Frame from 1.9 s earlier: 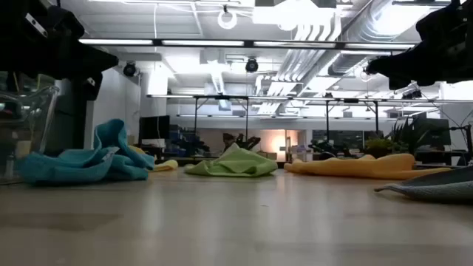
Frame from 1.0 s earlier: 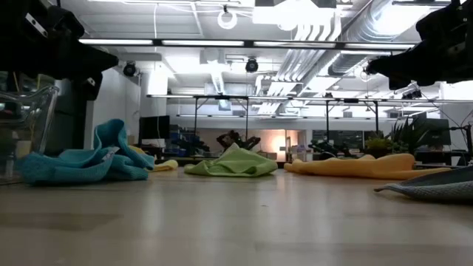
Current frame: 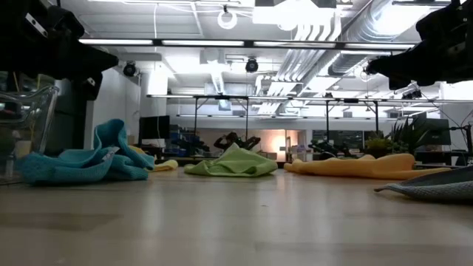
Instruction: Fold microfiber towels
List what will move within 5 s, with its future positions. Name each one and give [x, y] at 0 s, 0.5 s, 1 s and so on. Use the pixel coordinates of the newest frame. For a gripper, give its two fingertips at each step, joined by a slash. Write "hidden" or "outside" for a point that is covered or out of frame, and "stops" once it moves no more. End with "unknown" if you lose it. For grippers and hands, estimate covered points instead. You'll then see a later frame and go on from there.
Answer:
robot's left gripper: [116, 61]/[116, 61] [116, 61]/[116, 61] [116, 61]/[116, 61] [116, 61]/[116, 61] [116, 61]/[116, 61] [116, 61]/[116, 61] [116, 61]/[116, 61] [116, 61]/[116, 61] [115, 8]/[115, 8] [131, 3]/[131, 3] [150, 3]/[150, 3]
robot's right gripper: [369, 68]/[369, 68] [369, 68]/[369, 68] [369, 68]/[369, 68] [369, 68]/[369, 68] [369, 68]/[369, 68] [369, 68]/[369, 68] [369, 68]/[369, 68] [379, 5]/[379, 5] [346, 8]/[346, 8] [294, 3]/[294, 3] [237, 73]/[242, 84]

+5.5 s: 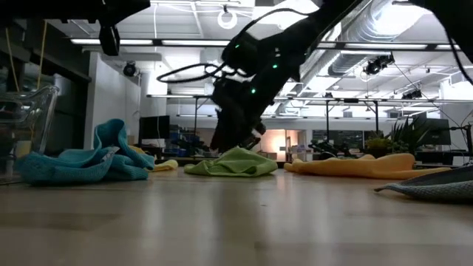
green microfiber towel: [234, 164] [233, 163] [233, 162] [233, 158] [237, 160] [257, 155] [264, 162] [268, 166] stops
robot's left gripper: [150, 3]/[150, 3] [151, 8]/[151, 8] [151, 9]/[151, 9] [151, 12]/[151, 12] [151, 17]/[151, 17] [151, 28]/[151, 28] [151, 28]/[151, 28] [151, 31]/[151, 31] [151, 32]/[151, 31] stops
robot's right gripper: [212, 151]/[221, 153] [220, 171]/[224, 166] [222, 160]/[222, 159] [226, 148]/[226, 148] [234, 149]/[235, 149] [267, 139]/[268, 140] [272, 141]/[274, 146] [274, 143]/[271, 143] [263, 153]/[260, 151] [275, 163]/[270, 160] [272, 161]/[271, 160]

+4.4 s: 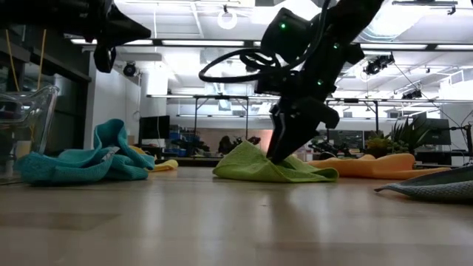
green microfiber towel: [268, 167] [268, 167] [264, 162] [261, 151] [260, 149] [260, 149] [260, 149] [260, 149] [257, 140] [263, 108] [257, 102]
robot's left gripper: [151, 34]/[151, 34] [151, 35]/[151, 35] [151, 35]/[151, 35] [167, 50]/[167, 50] [217, 115]/[219, 109] [245, 158]/[245, 157] [247, 164]/[246, 163] [247, 161]/[247, 161] [235, 128]/[235, 128] [216, 52]/[216, 52] [197, 44]/[197, 44]
robot's right gripper: [275, 163]/[270, 160] [273, 162]/[271, 160] [261, 139]/[260, 139] [264, 95]/[264, 95] [265, 93]/[265, 93] [265, 93]/[265, 93] [265, 93]/[265, 93] [265, 93]/[265, 93] [274, 80]/[274, 80] [287, 48]/[287, 48] [285, 40]/[285, 40]

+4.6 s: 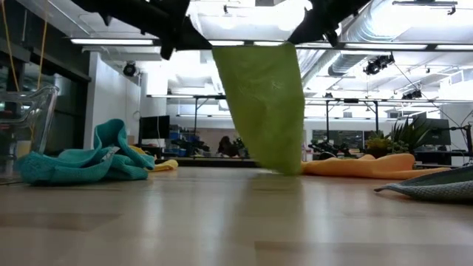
green microfiber towel: [265, 101] [256, 103] [247, 104] [239, 109] [246, 122] [240, 135] [239, 145] [243, 149] [248, 153] [250, 155] [262, 159]
robot's left gripper: [210, 46]/[210, 46] [193, 47]/[193, 47] [182, 45]/[182, 45] [181, 51]/[181, 51] [176, 65]/[176, 65] [145, 87]/[145, 87] [128, 106]/[128, 106] [155, 106]/[155, 106] [166, 119]/[166, 119] [172, 129]/[172, 129] [172, 128]/[173, 128]
robot's right gripper: [286, 44]/[286, 44] [287, 42]/[287, 42] [290, 55]/[290, 55] [287, 51]/[287, 51] [297, 65]/[297, 65] [313, 95]/[313, 95] [335, 105]/[335, 105] [320, 114]/[320, 114] [314, 123]/[314, 123] stops

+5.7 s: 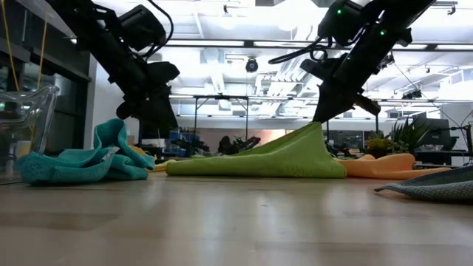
green microfiber towel: [268, 161] [266, 164] [264, 167] [263, 168] [263, 168] [263, 168] [263, 168] [251, 165] [242, 167] stops
robot's left gripper: [170, 131]/[176, 127] [191, 111]/[196, 106] [200, 137]/[204, 134] [202, 140]/[206, 137] [204, 144]/[207, 139] [204, 163]/[204, 161] [203, 161]/[204, 161] [197, 141]/[197, 141] [180, 149]/[180, 149] stops
robot's right gripper: [314, 125]/[315, 125] [303, 118]/[318, 127] [300, 114]/[315, 124] [300, 114]/[315, 124] [300, 114]/[315, 124] [300, 114]/[315, 124] [300, 114]/[315, 124] [301, 114]/[316, 124] [301, 115]/[316, 125] [312, 158]/[319, 160] [318, 168]/[317, 165]

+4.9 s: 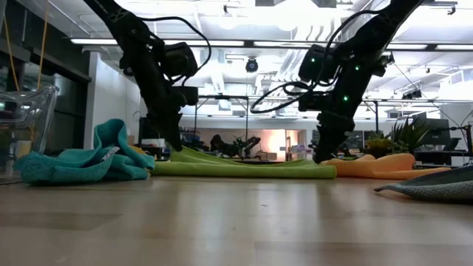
robot's left gripper: [179, 150]/[179, 150] [179, 150]/[179, 150] [179, 150]/[179, 150] [160, 146]/[160, 146] [172, 144]/[172, 143] [173, 146]/[174, 146] [171, 144]/[174, 144] [189, 98]/[193, 93] [189, 124]/[189, 124] [183, 166]/[183, 166] [173, 174]/[173, 174]
robot's right gripper: [317, 164]/[316, 162] [313, 166]/[313, 165] [314, 164]/[314, 164] [306, 144]/[306, 144] [304, 151]/[304, 151] [306, 152]/[306, 152] [304, 151]/[307, 150] [274, 119]/[280, 126] [278, 149]/[278, 149] [283, 161]/[283, 161] [292, 176]/[292, 176]

